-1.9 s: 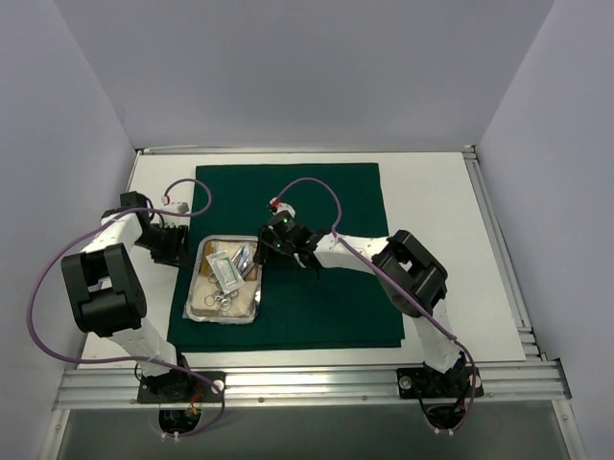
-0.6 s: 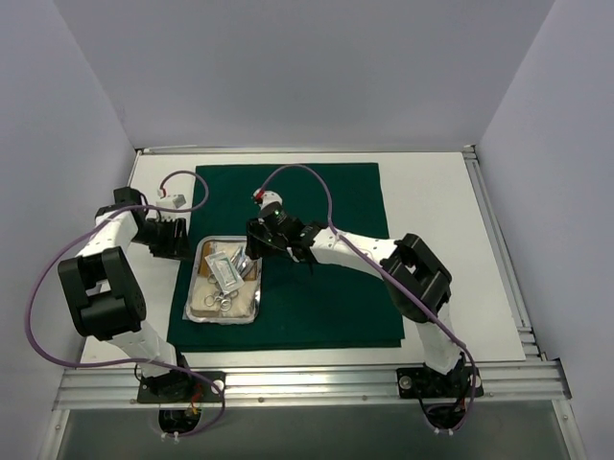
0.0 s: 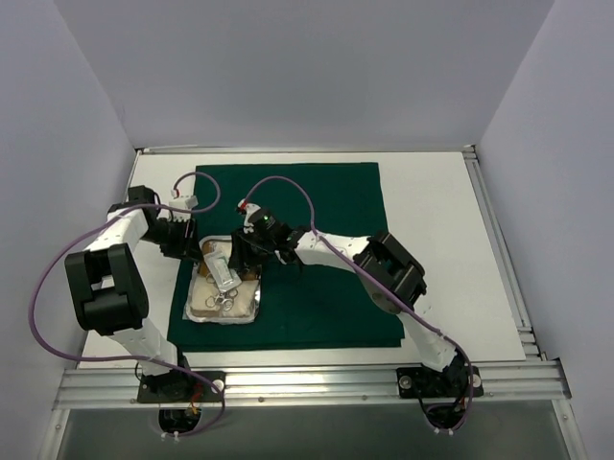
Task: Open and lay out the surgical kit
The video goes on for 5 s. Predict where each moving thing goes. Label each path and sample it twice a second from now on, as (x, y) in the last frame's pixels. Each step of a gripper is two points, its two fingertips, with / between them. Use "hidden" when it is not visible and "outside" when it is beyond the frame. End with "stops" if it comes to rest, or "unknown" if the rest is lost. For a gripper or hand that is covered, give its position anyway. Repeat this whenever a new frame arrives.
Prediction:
white sealed packet: (223, 271) (223, 271) (223, 271) (220, 272) (220, 272) (218, 272) (216, 272) (218, 272) (220, 270) (224, 263) (260, 219)
robot's right gripper: (229, 267)/(236, 265) (227, 268)/(233, 267) (227, 268)/(237, 266) (231, 271)/(238, 270) (224, 273)/(231, 271) (223, 272)/(224, 272) (221, 268)/(222, 268) (220, 267)/(223, 267) (218, 266)/(219, 266) (223, 261)/(223, 261) (250, 229)/(250, 229)

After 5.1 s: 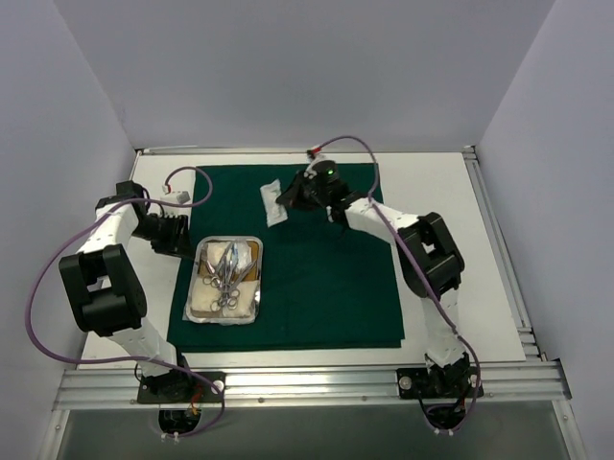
white sealed packet: (273, 202) (307, 202) stops
small steel scissors: (208, 271) (208, 271) (208, 271) (208, 271) (208, 271) (208, 271) (207, 268) (201, 259) (200, 239) (233, 221) (271, 239)
robot's left gripper: (186, 256)/(195, 257) (187, 257)/(196, 258) (188, 257)/(198, 258) (205, 264)/(215, 267) (216, 263)/(227, 268) (210, 265)/(220, 270) (213, 265)/(220, 269) (208, 260)/(212, 262) (200, 245)/(203, 246) (225, 218)/(229, 219) (282, 242)/(286, 242)
robot's right gripper: (276, 201)/(276, 201) (312, 200)/(312, 200) (312, 194)/(321, 198) (311, 198)/(324, 200) (317, 228)/(330, 230) (319, 226)/(332, 228) (319, 226)/(332, 228) (319, 228)/(331, 230) (310, 226)/(324, 228) (245, 218)/(260, 215) (342, 211)/(357, 214)

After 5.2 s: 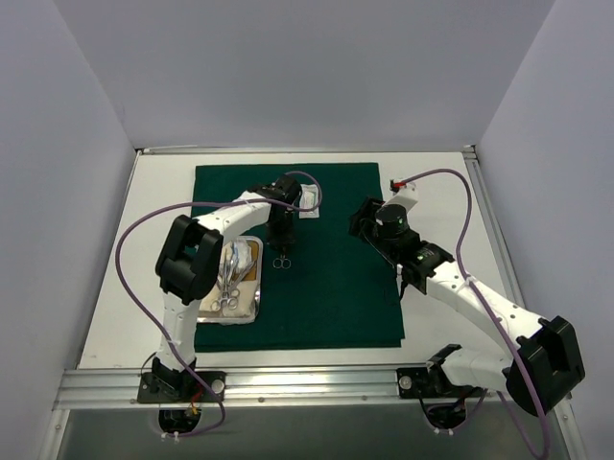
thin steel tweezers: hidden hidden hidden (215, 275) (215, 275) (214, 274) (207, 265) stops
robot's left gripper: (283, 252)/(286, 252) (287, 255)/(291, 255) (283, 251)/(297, 251) (230, 215)/(243, 218) (215, 276)/(222, 278) (211, 269)/(218, 271) (193, 255)/(201, 257) (192, 253)/(201, 254) (189, 253)/(198, 255) (191, 254)/(200, 256) (196, 254)/(204, 256)
robot's right gripper: (352, 218)/(366, 222) (354, 222)/(368, 227) (352, 223)/(367, 227) (343, 229)/(357, 233) (325, 237)/(339, 240) (272, 255)/(283, 255) (238, 267)/(245, 267) (234, 282)/(242, 283) (231, 279)/(238, 280) (232, 276)/(237, 277) (233, 270)/(237, 271)

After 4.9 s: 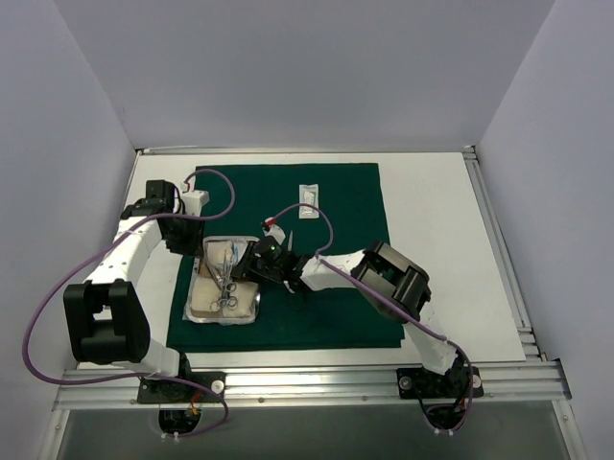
straight steel scissors: (234, 274) (235, 268) (238, 265) (243, 261) (244, 258) (239, 245) (237, 237) (237, 239) (235, 240) (235, 240) (258, 239)
thin steel tweezers: (205, 263) (205, 263) (205, 263) (205, 263) (210, 265) (219, 267) (225, 260) (230, 249) (232, 247) (232, 245) (227, 247)
robot's left gripper: (196, 254)/(204, 256) (196, 254)/(204, 256) (196, 254)/(204, 256) (196, 254)/(204, 256) (201, 257)/(208, 258) (211, 254)/(218, 258) (214, 243)/(219, 247) (223, 231)/(228, 238) (228, 229)/(231, 234) (231, 231)/(231, 231) (228, 238)/(229, 238)
robot's right gripper: (232, 272)/(237, 273) (234, 264)/(237, 265) (236, 261)/(236, 261) (241, 260)/(241, 260) (242, 264)/(242, 264) (235, 247)/(235, 247) (238, 235)/(238, 235) (235, 237)/(235, 237) (232, 241)/(232, 241) (231, 241)/(231, 241) (245, 240)/(245, 240)

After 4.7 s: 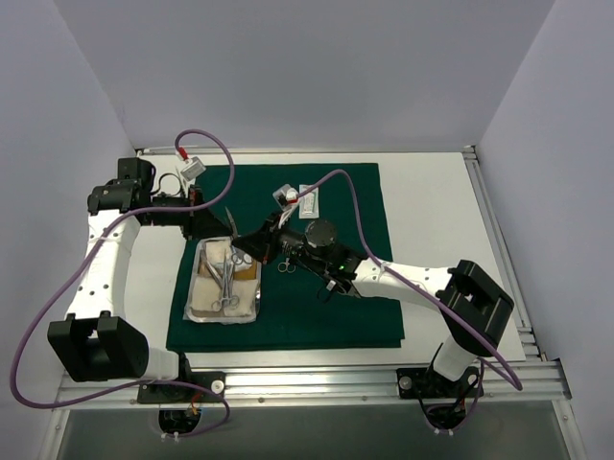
straight steel scissors: (236, 240) (273, 238) (307, 240) (308, 247) (308, 251) stops
thin steel tweezers: (232, 245) (224, 248) (216, 250) (216, 250) (216, 250) (215, 249) (221, 249) (226, 247) (228, 245) (268, 222) hidden
robot's left gripper: (231, 231)/(231, 231) (223, 237)/(223, 237) (214, 239)/(214, 239) (213, 239)/(213, 240) (213, 240)/(213, 240) (213, 241)/(213, 241) (219, 236)/(219, 236) (221, 234)/(221, 234) (224, 233)/(224, 233) (213, 225)/(229, 234) (190, 224)/(212, 231)
robot's right gripper: (234, 239)/(234, 239) (255, 232)/(255, 232) (305, 238)/(305, 238) (305, 254)/(305, 254) (304, 250)/(309, 252) (303, 248)/(319, 250) (241, 248)/(258, 239) (223, 254)/(233, 246) (225, 244)/(225, 244) (256, 234)/(256, 234) (350, 209)/(350, 209)

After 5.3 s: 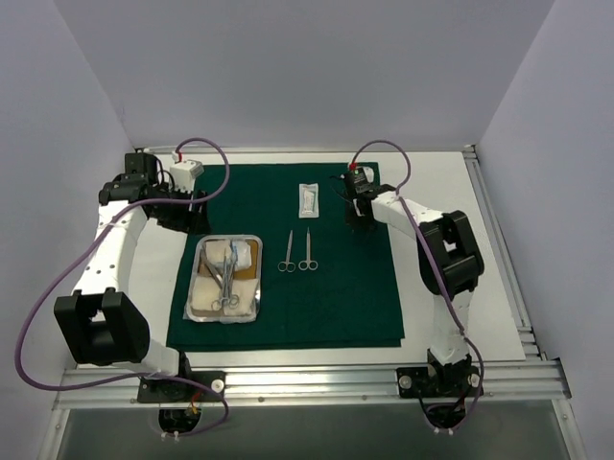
robot's left gripper: (188, 226)/(210, 232) (190, 228)/(212, 233) (190, 228)/(211, 233) (182, 237)/(205, 242) (150, 260)/(174, 261) (145, 261)/(170, 263) stops
robot's right gripper: (351, 223)/(351, 223) (344, 217)/(344, 217) (340, 217)/(346, 217) (305, 206)/(314, 205) (227, 273)/(231, 271) (224, 279)/(227, 278) (223, 288)/(226, 287) stops

